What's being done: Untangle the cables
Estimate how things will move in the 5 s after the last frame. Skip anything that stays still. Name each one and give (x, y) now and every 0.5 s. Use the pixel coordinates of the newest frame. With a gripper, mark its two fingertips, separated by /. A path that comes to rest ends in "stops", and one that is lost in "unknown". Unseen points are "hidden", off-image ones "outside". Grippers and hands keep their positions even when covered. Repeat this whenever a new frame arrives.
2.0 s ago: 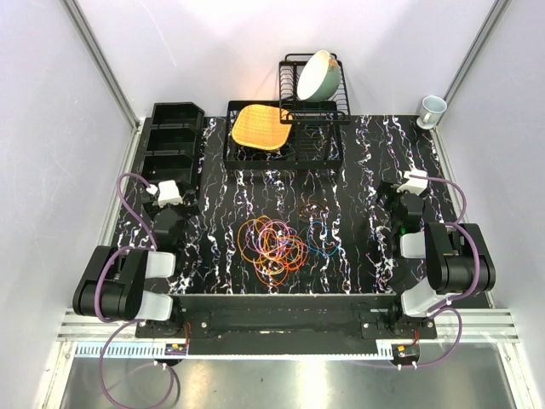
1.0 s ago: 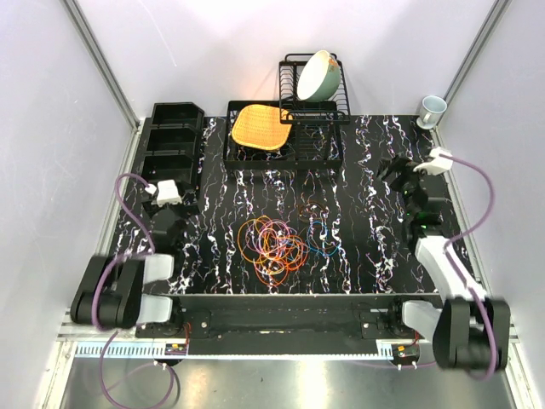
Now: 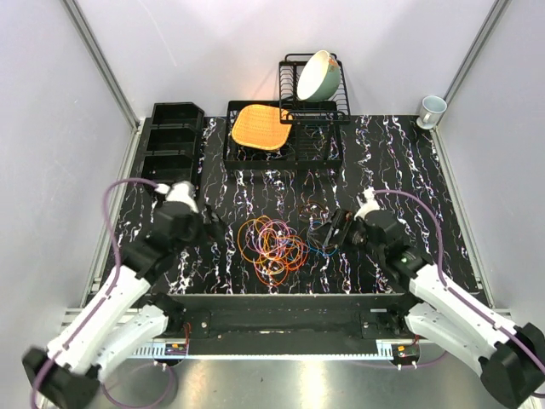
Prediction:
left gripper: (209, 207)/(224, 232) (273, 244)/(267, 260) (302, 227)/(288, 251) (288, 229)/(272, 243) (287, 232)/(272, 245) (287, 232)/(272, 245) (286, 233)/(273, 245) (289, 232)/(275, 245) (284, 229)/(270, 243) (259, 226)/(247, 242) (250, 227)/(245, 232)
right gripper: (314, 238)/(330, 216) (322, 244)/(335, 223) stops

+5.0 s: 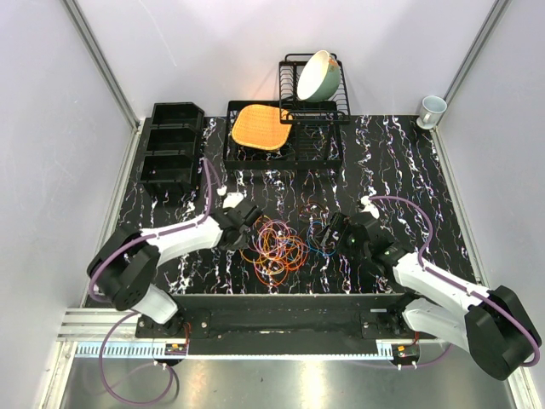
yellow cable: (261, 245) (263, 205) (264, 186) (264, 193) (265, 190) (245, 198) (262, 185) (277, 170) (270, 170) (268, 165) (264, 152)
pink cable: (273, 239) (287, 232) (296, 230) stops
white cable: (273, 239) (282, 233) (289, 232) (291, 236) stops
left gripper: (250, 233)/(245, 239) (247, 165)/(243, 170) (245, 127)/(242, 132) (245, 137)/(241, 142) (241, 153)/(238, 158) (234, 147)/(238, 169) (239, 162)/(234, 190) (251, 186)/(233, 211) (260, 186)/(240, 211) (260, 162)/(242, 185) (251, 126)/(239, 141)
right gripper: (319, 244)/(330, 222) (319, 244)/(330, 222) (318, 243)/(329, 221) (301, 233)/(316, 218) (268, 223)/(284, 210) (257, 196)/(267, 189) (257, 157)/(261, 153) (258, 138)/(260, 135) (260, 142)/(263, 138) (267, 148)/(273, 143) (281, 161)/(294, 151)

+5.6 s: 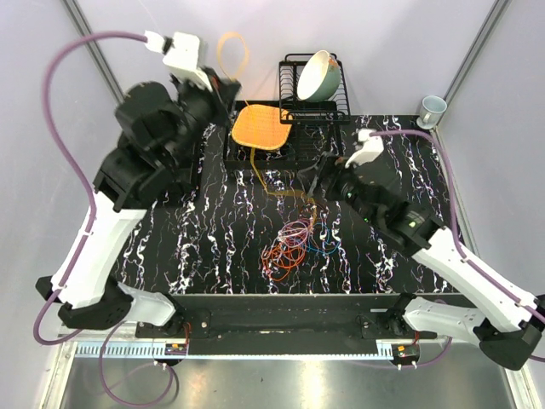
yellow cable: (260, 136) (195, 112) (177, 113) (166, 90) (157, 108) (159, 106) (166, 115) (169, 123) (172, 130) (173, 133) (175, 141)
left gripper: (240, 84)/(236, 89) (203, 85)/(199, 89) (169, 70)/(166, 75) (172, 67)/(169, 70) (159, 86)/(156, 89) (159, 80)/(156, 83) (169, 85)/(165, 88) (171, 101)/(168, 104) (173, 114)/(170, 117) (174, 114)/(170, 117) (174, 128)/(170, 132)
right gripper: (297, 176)/(318, 161) (303, 217)/(312, 196) (308, 241)/(310, 218) (300, 240)/(303, 217) (301, 232)/(307, 211) (301, 230)/(309, 209) (302, 227)/(312, 207) stops

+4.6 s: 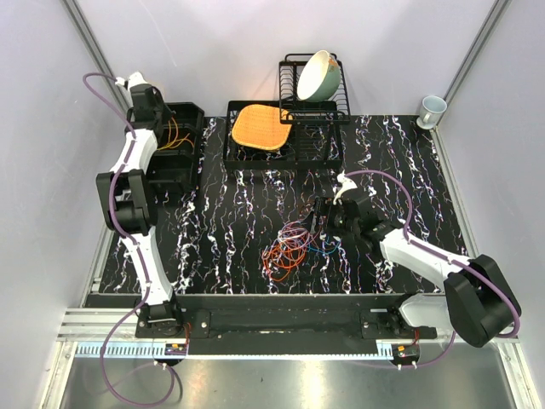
pink cable: (295, 235) (295, 235) (295, 235) (295, 235) (295, 235) (295, 235) (295, 235) (295, 235) (295, 235) (297, 232) (294, 209)
left gripper: (174, 113)/(170, 117) (174, 129)/(170, 134) (172, 129)/(167, 139) (176, 118)/(165, 141) (185, 109)/(171, 136) (238, 149)/(226, 168) (280, 198)/(276, 219) (312, 216)/(302, 228) (327, 230)/(316, 242) (322, 226)/(318, 229) (309, 176)/(305, 181)
right gripper: (303, 226)/(314, 205) (303, 226)/(314, 205) (303, 226)/(314, 205) (304, 226)/(315, 205) (305, 226)/(317, 206) (308, 227)/(320, 208) (314, 229)/(327, 209) (321, 226)/(337, 209) (332, 228)/(347, 212) stops

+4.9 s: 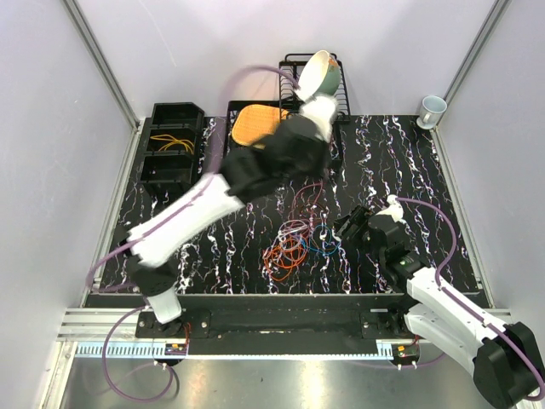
pink cable: (303, 209) (271, 208) (238, 236) (238, 236) (239, 235) (240, 232) (231, 211) (221, 188) (232, 168) (264, 148) (253, 159)
orange cable: (284, 256) (285, 254) (285, 254) (285, 254) (285, 254) (285, 254) (266, 253) (243, 253) (227, 250) stops
white cable: (292, 233) (290, 236) (290, 236) (290, 236) (290, 236) (290, 236) (263, 234) (231, 231) (217, 234) (225, 238) (227, 238)
blue cable: (319, 239) (319, 239) (319, 239) (319, 239) (319, 239) (319, 239) (292, 232) (261, 224) (241, 219) (247, 218) (247, 221)
brown cable: (312, 212) (312, 212) (312, 212) (312, 212) (312, 212) (312, 212) (307, 214) (301, 215) (295, 217) (292, 219) (291, 219)
left gripper: (325, 170)/(321, 175) (271, 189)/(265, 197) (235, 197)/(223, 211) (264, 210)/(248, 221) (279, 219)/(261, 227) (276, 223)/(265, 228) (263, 177)/(256, 182) (248, 124)/(244, 128) (247, 90)/(244, 95) (267, 89)/(265, 93) (271, 88)/(269, 92)
right gripper: (334, 228)/(349, 212) (334, 228)/(349, 212) (332, 228)/(347, 212) (331, 228)/(346, 212) (330, 228)/(345, 212) (330, 228)/(345, 212) (325, 228)/(341, 212) (320, 228)/(336, 213) (307, 221)/(326, 208) (279, 209)/(300, 195) (252, 213)/(271, 198)

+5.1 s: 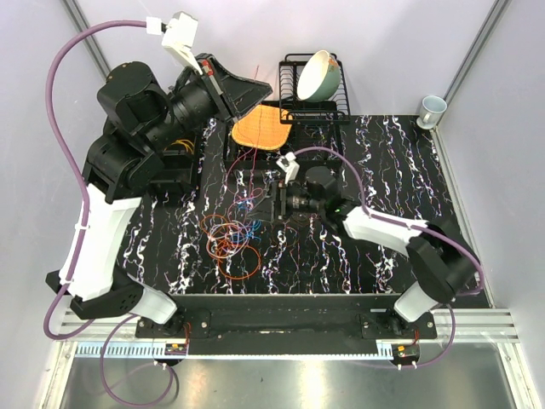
pink cable: (250, 162) (244, 162) (233, 161) (193, 155) (171, 160) (177, 142) (170, 136) (164, 132) (160, 132) (162, 142) (166, 153)
orange cable: (228, 246) (235, 245) (246, 244) (276, 243) stops
white cable: (227, 238) (237, 237) (249, 237) (277, 234) stops
blue cable: (247, 222) (269, 222) (291, 225) (313, 235) stops
brown cable: (291, 219) (294, 217) (298, 214) (310, 206) stops
left gripper: (272, 88)/(269, 92) (234, 84)/(231, 89) (198, 85)/(194, 90) (170, 103)/(166, 107) (145, 88)/(142, 92) (137, 69)/(134, 73) (135, 62)/(132, 65) (132, 57)/(129, 60) (129, 57)/(125, 60) (130, 74)/(127, 78) (138, 95)/(133, 101)
right gripper: (247, 214)/(266, 199) (279, 210)/(289, 200) (309, 210)/(313, 203) (335, 224)/(346, 208) (336, 229)/(344, 210) (336, 229)/(344, 210) (336, 229)/(344, 210) (336, 228)/(344, 209) (336, 228)/(344, 209) (338, 231)/(347, 211) (337, 232)/(349, 210)

